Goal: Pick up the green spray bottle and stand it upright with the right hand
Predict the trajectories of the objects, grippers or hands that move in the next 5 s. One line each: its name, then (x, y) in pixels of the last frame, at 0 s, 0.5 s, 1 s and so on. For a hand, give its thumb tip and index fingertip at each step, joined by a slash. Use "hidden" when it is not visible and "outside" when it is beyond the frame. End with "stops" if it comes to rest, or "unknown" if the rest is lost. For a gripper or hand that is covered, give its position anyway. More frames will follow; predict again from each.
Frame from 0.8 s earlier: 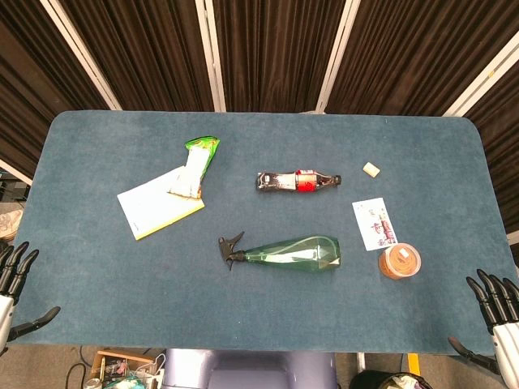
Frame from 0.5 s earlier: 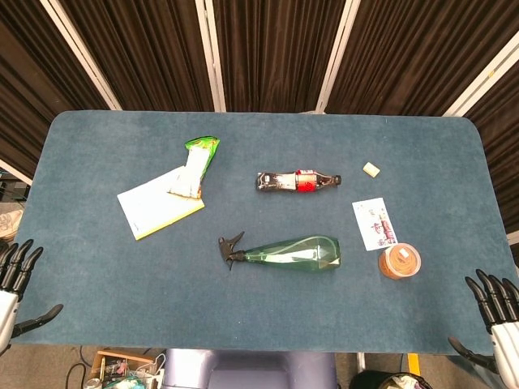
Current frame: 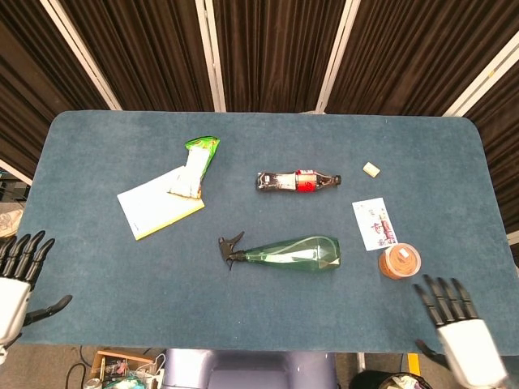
green spray bottle: (288, 253) (288, 253) (288, 253) (288, 253) (288, 253) (288, 253) (290, 251) (293, 246) (292, 238) (290, 226) (297, 219)
left robot hand: (71, 297)/(54, 239) (72, 286)/(54, 229) (73, 277)/(55, 220) (73, 271)/(55, 215) (70, 267)/(51, 211) (68, 264)/(48, 210) (67, 263)/(47, 209) (69, 264)/(50, 209) (71, 264)/(53, 209) (75, 265)/(57, 210) (77, 266)/(60, 210)
right robot hand: (418, 341)/(414, 285) (359, 311)/(356, 270) (311, 286)/(308, 255) (282, 272)/(276, 245) (263, 265)/(255, 239) (263, 260)/(253, 233) (269, 258)/(258, 228) (275, 257)/(262, 226) (276, 252)/(263, 220) (281, 242)/(272, 206) (292, 238)/(296, 199)

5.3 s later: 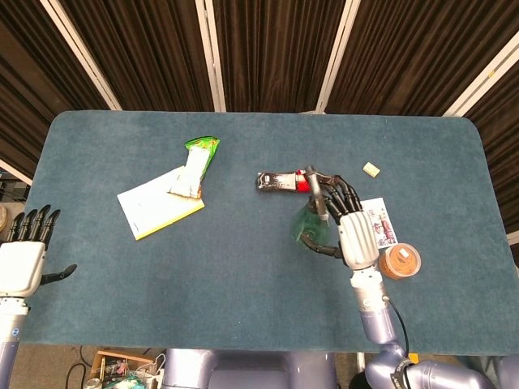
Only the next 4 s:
green spray bottle: (313, 215) (316, 235) (307, 246) (312, 242) (312, 243) (315, 241) (315, 233) (313, 227) (314, 228)
right robot hand: (302, 236)/(321, 193) (307, 253)/(324, 211) (298, 264)/(314, 223) (304, 259)/(317, 213) (307, 260)/(319, 206) (311, 259)/(319, 206) (314, 255)/(320, 202) (318, 251)/(324, 196) (321, 250)/(325, 196)

